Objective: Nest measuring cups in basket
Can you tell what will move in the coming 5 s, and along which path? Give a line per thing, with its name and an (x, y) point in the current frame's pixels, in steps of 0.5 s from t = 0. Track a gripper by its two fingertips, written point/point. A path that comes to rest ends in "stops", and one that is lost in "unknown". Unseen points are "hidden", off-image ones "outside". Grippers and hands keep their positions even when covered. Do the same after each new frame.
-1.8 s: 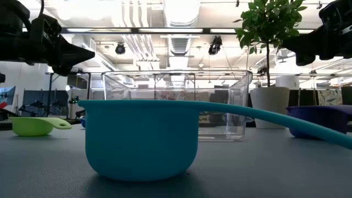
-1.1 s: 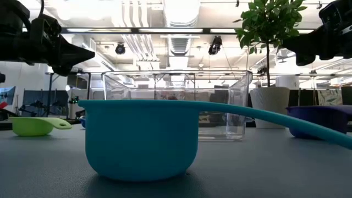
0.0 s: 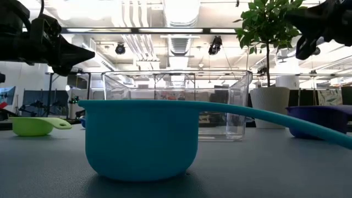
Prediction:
orange measuring cup: hidden hidden hidden hidden hidden hidden hidden (338, 74) (321, 83) (321, 106) (320, 115)
robot's right gripper: (282, 22)/(282, 22) (281, 28)/(281, 28) (310, 52)/(310, 52) outside outside outside outside (330, 61)/(329, 61) (308, 75)/(308, 75) (307, 82)/(305, 85) (295, 59)/(291, 64)

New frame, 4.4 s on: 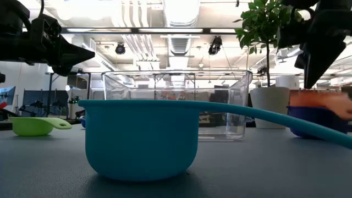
orange measuring cup: (321, 104) (320, 115) stops
robot's left gripper: (94, 56)/(94, 56) (94, 56)/(94, 56) (94, 56)/(94, 56) (94, 46)/(94, 46) (93, 35)/(93, 35) (88, 53)/(88, 53) (24, 25)/(23, 23) outside outside outside outside
robot's right gripper: (307, 81)/(305, 84) (298, 68)/(295, 72) (291, 10)/(282, 18) (289, 3)/(281, 11) outside/(279, 7) (289, 8)/(281, 14) (292, 3)/(284, 10) (295, 1)/(286, 9) outside/(287, 8) outside/(288, 8) outside

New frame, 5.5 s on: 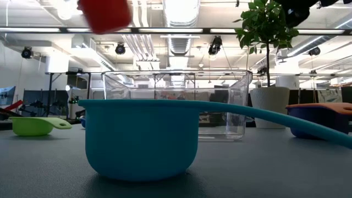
red measuring cup: (107, 11) (163, 42) (188, 50) (191, 50) (193, 51) (193, 45) (192, 45) (191, 49) (192, 48) (201, 52) (234, 48)
robot's left gripper: (112, 13)/(112, 13) (158, 37)/(158, 37) (179, 44)/(179, 44) (183, 45)/(183, 45) (184, 45)/(184, 45) (184, 45)/(184, 45) (184, 45)/(184, 45) (184, 44)/(184, 44) (186, 43)/(186, 43) (183, 37)/(186, 37) (167, 14)/(171, 12)
robot's right gripper: outside (249, 5)/(246, 9) (226, 24)/(225, 26) (213, 42)/(213, 38) (209, 49)/(209, 42) (214, 46)/(214, 44) (213, 48)/(215, 46) (212, 46)/(213, 45) (212, 46)/(214, 45) (217, 49)/(218, 47) (249, 39)/(251, 40)

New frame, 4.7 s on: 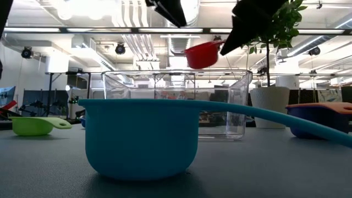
red measuring cup: (205, 54) (253, 44) (291, 77) (303, 86) (315, 96) (320, 100) (320, 101) (320, 101) (319, 102) (318, 103) (316, 104)
robot's left gripper: (179, 26)/(182, 25) (165, 14)/(170, 10) (162, 13)/(167, 6) (162, 13)/(167, 6) (162, 14)/(167, 7) (165, 21)/(170, 15) stops
robot's right gripper: (224, 51)/(226, 49) (272, 43)/(274, 46) (317, 72)/(321, 75) (332, 84)/(336, 86) (341, 85)/(348, 89) (318, 52)/(321, 60) (317, 69)/(317, 69) (301, 84)/(301, 84) (300, 99)/(300, 99) (308, 112)/(308, 112) (290, 81)/(290, 81)

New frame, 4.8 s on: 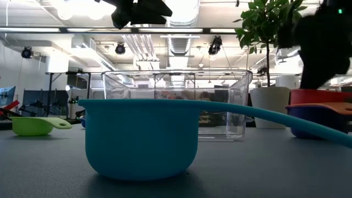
teal measuring cup: (163, 136) (163, 136) (163, 136) (163, 136) (163, 136) (163, 136) (163, 136) (159, 135) (151, 134) (171, 83) (247, 71)
red measuring cup: (317, 103) (314, 106) (311, 109) stops
dark purple measuring cup: (319, 121) (315, 121) (311, 122) stops
robot's left gripper: (165, 21)/(170, 14) (166, 21)/(170, 14) (166, 20)/(171, 13) (169, 18)/(172, 10) (150, 31)/(149, 22) (145, 12)/(144, 1) (146, 2)/outside (146, 1)/outside (146, 2)/outside (146, 2)/outside (148, 2)/outside
robot's right gripper: (299, 95)/(299, 95) (289, 82)/(289, 82) (292, 96)/(292, 96) (263, 42)/(263, 42) (272, 11)/(272, 12) (266, 27)/(249, 48) (252, 84)/(236, 101) (219, 112)/(222, 133) (219, 137)/(221, 144) (236, 93)/(234, 102) (310, 27)/(309, 36)

